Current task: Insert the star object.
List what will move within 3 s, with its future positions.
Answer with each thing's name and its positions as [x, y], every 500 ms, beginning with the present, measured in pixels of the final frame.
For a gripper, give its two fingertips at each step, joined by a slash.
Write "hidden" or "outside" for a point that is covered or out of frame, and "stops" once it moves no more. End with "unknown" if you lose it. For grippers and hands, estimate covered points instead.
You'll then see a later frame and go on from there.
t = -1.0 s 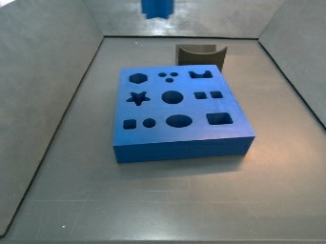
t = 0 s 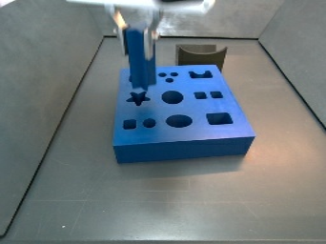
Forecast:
blue star-shaped peg: [142, 59] [139, 69] [138, 75] [134, 77] [133, 82] [133, 88] [132, 92]
blue board with shaped holes: [179, 112] [179, 112] [179, 112] [178, 113] [177, 115] [175, 118] [174, 120]
robot gripper: [125, 55]/[149, 59] [123, 66]/[144, 71] [122, 71]/[142, 77] [118, 73]/[137, 80] [118, 78]/[135, 85] [117, 83]/[134, 91] [117, 88]/[133, 95]

